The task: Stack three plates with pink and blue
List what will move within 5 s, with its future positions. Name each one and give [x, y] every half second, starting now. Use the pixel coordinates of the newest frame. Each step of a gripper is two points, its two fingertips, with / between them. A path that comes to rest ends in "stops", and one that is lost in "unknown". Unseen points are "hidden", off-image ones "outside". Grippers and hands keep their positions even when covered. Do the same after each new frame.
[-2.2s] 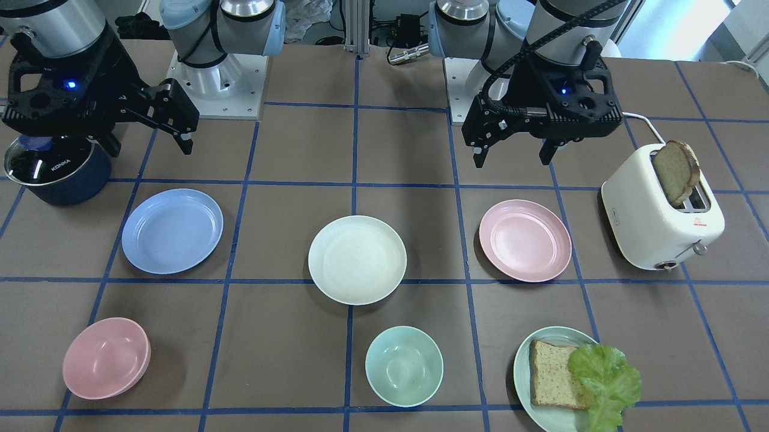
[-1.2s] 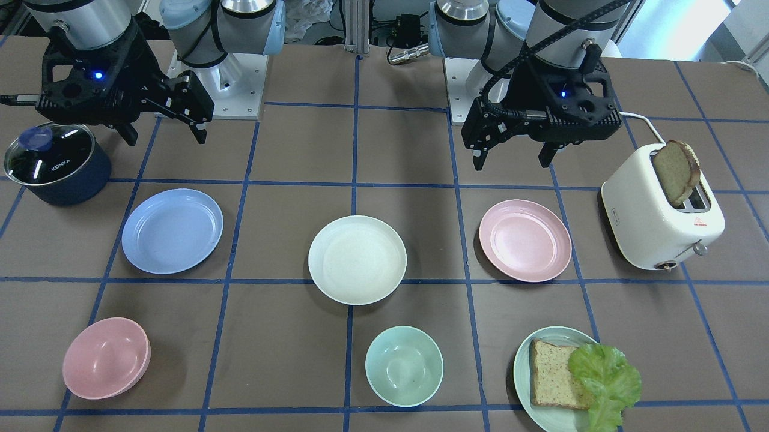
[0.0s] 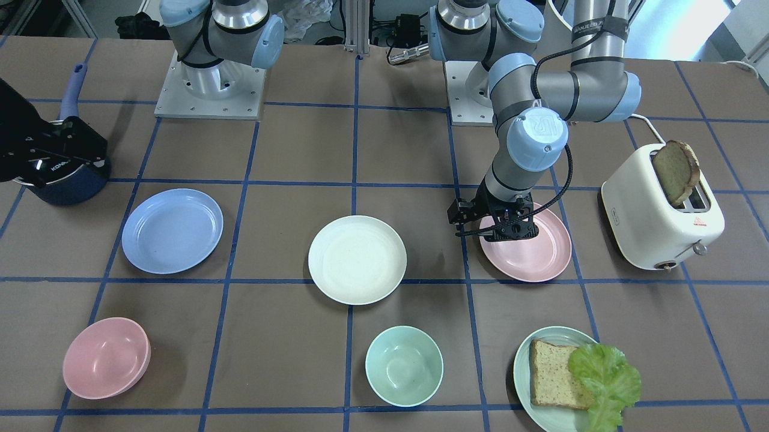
pink plate: [525, 240] [524, 240] [523, 241] [500, 244] [457, 250] [414, 255] [383, 256] [366, 252] [350, 248] stops
robot's left gripper: [501, 223]/[460, 226] [495, 231]/[459, 231] [479, 235]/[476, 235] [473, 240]/[470, 240] [433, 241]/[431, 240] [364, 247]/[361, 247] [324, 251]/[322, 251] [305, 247]/[303, 246] [306, 238]/[304, 238] [307, 238]/[306, 238] [316, 243]/[306, 242]
robot's right gripper: [110, 174]/[50, 183] [110, 192]/[61, 202] [114, 208]/[70, 217] [124, 216]/[86, 225] [129, 222]/[95, 230] [131, 224]/[102, 231] [129, 231]/[102, 237] [137, 229]/[112, 234] [137, 231]/[117, 234] stops

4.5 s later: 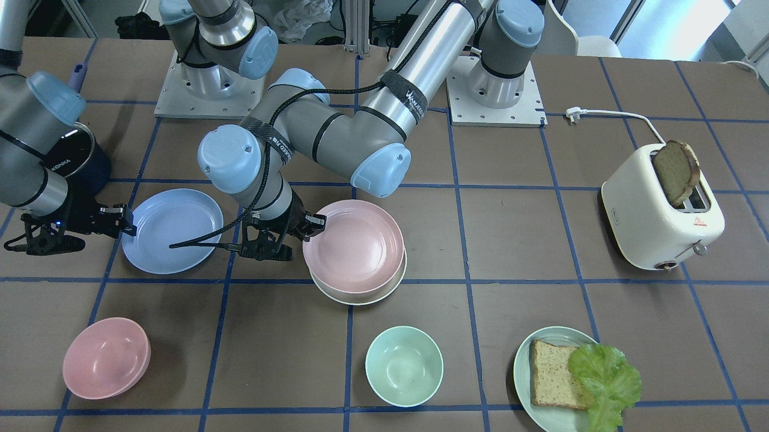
blue plate: [172, 230] [172, 230] [172, 230] [172, 231] [171, 233] [173, 236] [182, 240] [190, 244] [214, 248] [251, 250] [288, 253]
robot's left gripper: [308, 239]/[306, 239] [318, 243]/[305, 242] [359, 245]/[311, 242] [438, 222]/[377, 216] [528, 178]/[460, 168] [543, 162]/[479, 155] [554, 150]/[494, 146] [556, 153]/[496, 149] stops
robot's right gripper: [137, 232]/[120, 235] [135, 233]/[121, 235] [135, 233]/[122, 234] [134, 234]/[124, 235] [129, 234]/[127, 234] [127, 234]/[125, 234] [128, 233]/[127, 233] [138, 238]/[136, 238] [161, 245]/[160, 245] [194, 253]/[192, 252] [239, 247]/[237, 247]

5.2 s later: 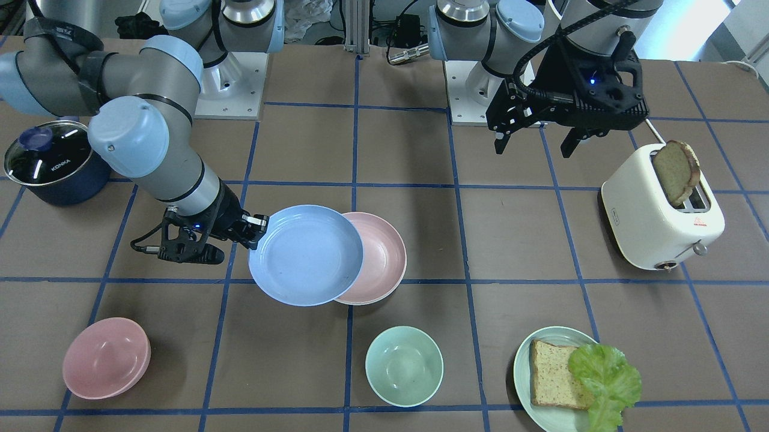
blue plate: [305, 254] [325, 254] [344, 255] [350, 257] [356, 259] stops
robot's right gripper: [255, 244]/[253, 244] [275, 241]/[273, 241] [295, 241]/[293, 241] [301, 241]/[299, 241] [309, 245]/[308, 245] [311, 247]/[309, 247] [311, 248]/[309, 248] [311, 248]/[309, 248] [312, 247]/[310, 247] [320, 248]/[294, 245] [316, 251]/[271, 250]

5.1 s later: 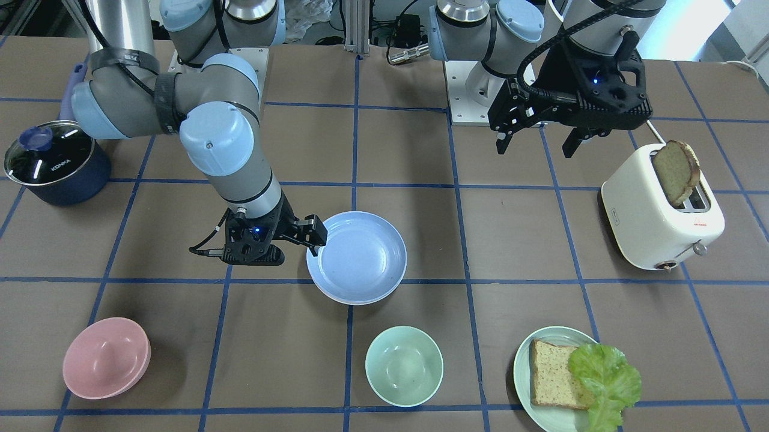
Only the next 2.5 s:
robot's right gripper: [314, 251]/[268, 251] [283, 241]/[227, 244] [223, 191]/[160, 195] [206, 167]/[142, 171] [212, 154]/[148, 158] [218, 145]/[156, 150]

